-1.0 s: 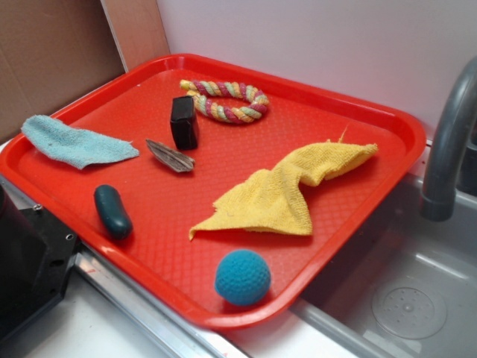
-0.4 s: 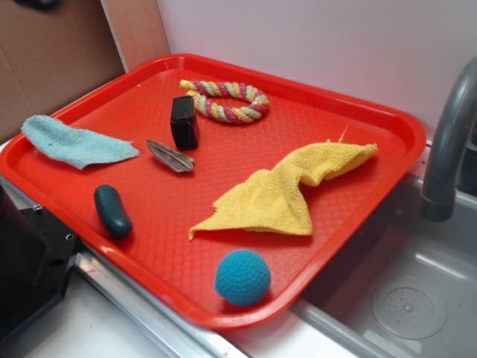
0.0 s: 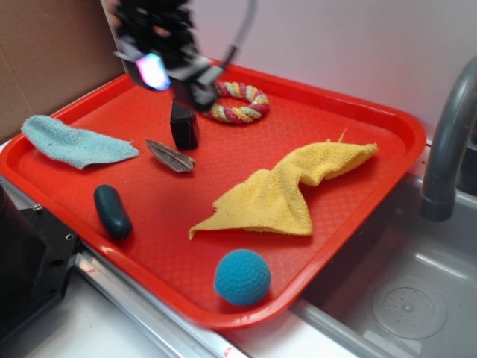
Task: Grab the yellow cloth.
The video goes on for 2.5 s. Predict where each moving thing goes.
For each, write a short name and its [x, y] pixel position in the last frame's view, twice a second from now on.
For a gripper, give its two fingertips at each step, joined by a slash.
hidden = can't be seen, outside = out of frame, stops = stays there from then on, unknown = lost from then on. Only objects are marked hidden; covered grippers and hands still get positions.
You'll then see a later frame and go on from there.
yellow cloth: [280, 190] [281, 191] [284, 191] [281, 188] [227, 145] [118, 42]
robot's right gripper: [168, 95]/[208, 108] [268, 146]/[306, 160] [293, 184]/[326, 213] [291, 186]/[312, 203] [250, 155]/[260, 164] [113, 26]/[127, 28]

